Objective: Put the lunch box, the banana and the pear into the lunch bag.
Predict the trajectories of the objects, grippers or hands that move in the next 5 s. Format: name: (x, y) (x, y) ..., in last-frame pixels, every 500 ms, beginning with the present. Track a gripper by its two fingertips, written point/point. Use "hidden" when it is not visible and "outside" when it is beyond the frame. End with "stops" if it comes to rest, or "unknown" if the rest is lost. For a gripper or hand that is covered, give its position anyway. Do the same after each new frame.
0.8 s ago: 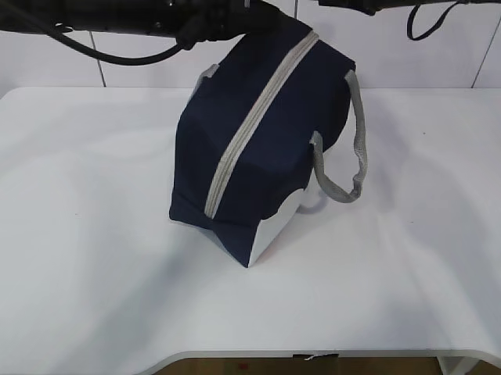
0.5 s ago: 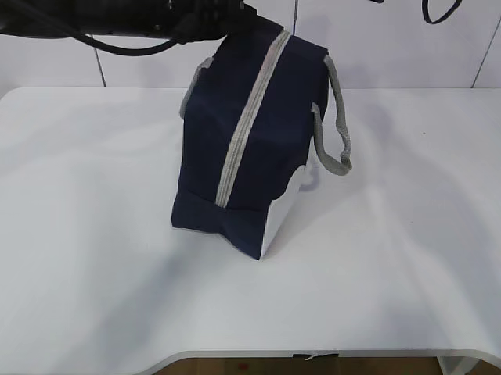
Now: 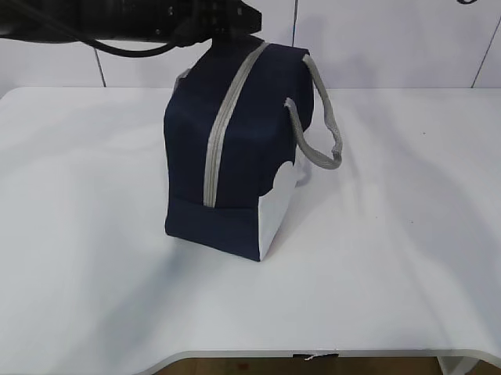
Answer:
robot's left gripper: (233, 21)/(262, 17) outside (117, 89)/(139, 99) outside/(15, 32) outside outside stops

